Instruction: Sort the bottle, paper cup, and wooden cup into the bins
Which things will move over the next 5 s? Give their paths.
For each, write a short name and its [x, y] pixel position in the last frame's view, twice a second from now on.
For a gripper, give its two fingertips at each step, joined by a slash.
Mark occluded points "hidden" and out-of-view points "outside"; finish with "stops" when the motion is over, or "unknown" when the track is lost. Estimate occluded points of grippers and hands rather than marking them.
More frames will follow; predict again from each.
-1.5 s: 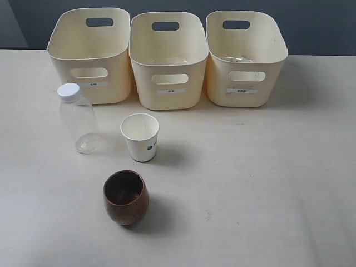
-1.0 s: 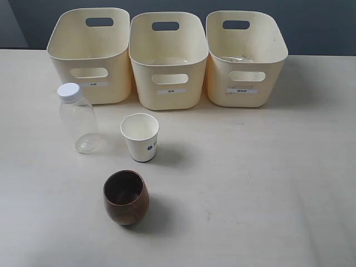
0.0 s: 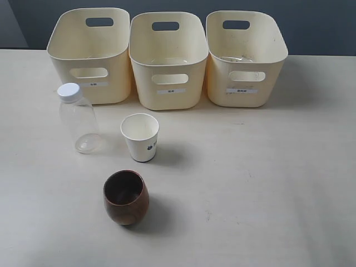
black robot gripper: outside outside outside outside outside outside [295, 73]/[305, 55] [201, 75]/[208, 58] [107, 94]/[134, 70] [64, 111]/[88, 95] [54, 105]/[74, 90]

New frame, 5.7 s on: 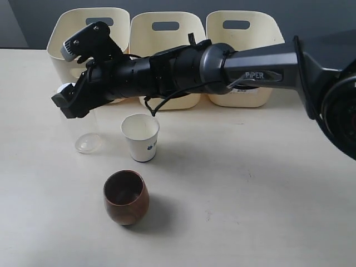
clear plastic bottle with white cap: [79, 118] [76, 107] [73, 96] [70, 85] [101, 51] [168, 14] [229, 7] [258, 18] [253, 41] [256, 55] [245, 62]
black robot gripper: [54, 100]/[70, 87] [51, 90]/[67, 77] [48, 80]/[64, 66] [46, 70]/[61, 56] [56, 41]/[67, 24] outside outside [249, 6]/[256, 3] [231, 22]/[236, 12] [232, 29]/[232, 10] [211, 40]/[204, 29]

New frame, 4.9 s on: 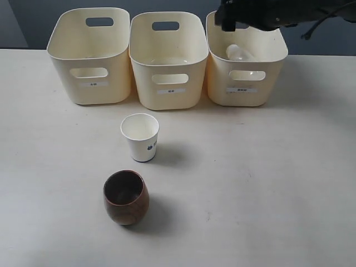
white paper cup: [140, 137] [140, 137] [140, 137] [140, 137] [140, 137] [140, 137] [140, 137] [140, 137] [141, 121] [142, 101] [146, 74]
black robot gripper: [226, 28]/[219, 16] [154, 91]/[144, 81] [152, 105]/[141, 101] [150, 115]/[138, 115] [149, 119]/[138, 119] [148, 119]/[138, 118] [147, 117]/[137, 117] [147, 117]/[137, 117] [150, 106]/[141, 103] [152, 92]/[145, 87] [156, 70]/[150, 63]

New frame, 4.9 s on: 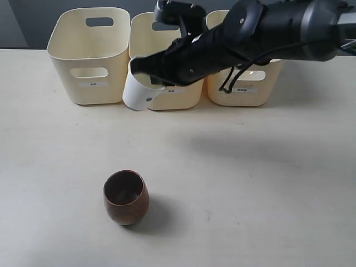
white paper cup: [143, 85] [156, 31] [160, 23] [157, 45] [155, 63] stops
black robot gripper: [155, 80]/[149, 73] [159, 29]/[154, 23] [164, 21]/[157, 16] [168, 42]/[158, 37] [172, 67]/[158, 65] [168, 107]/[149, 108] [146, 138]/[126, 144] [151, 157]/[131, 165] [151, 166]/[132, 173] [150, 175]/[133, 180] [152, 184]/[135, 187]

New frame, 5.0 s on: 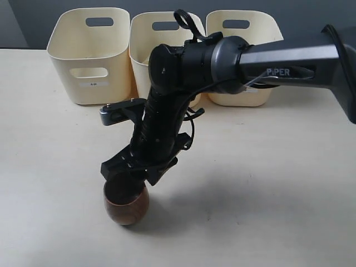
dark brown wooden cup: [126, 197] [121, 187] [80, 114] [59, 20] [71, 12] [87, 30] [112, 53] stops
black robot gripper: [152, 184]/[135, 187] [141, 178]/[131, 179] [103, 113]/[93, 113] [79, 27]/[70, 23] [83, 19]/[76, 12] [86, 28]/[79, 19] [96, 33]/[87, 21] [110, 14]/[103, 7] outside outside outside

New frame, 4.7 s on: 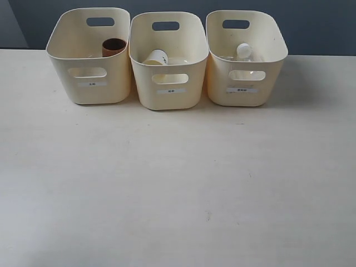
black robot gripper: outside outside outside [308, 184]/[317, 169] [342, 168]/[346, 159] outside outside outside outside outside outside

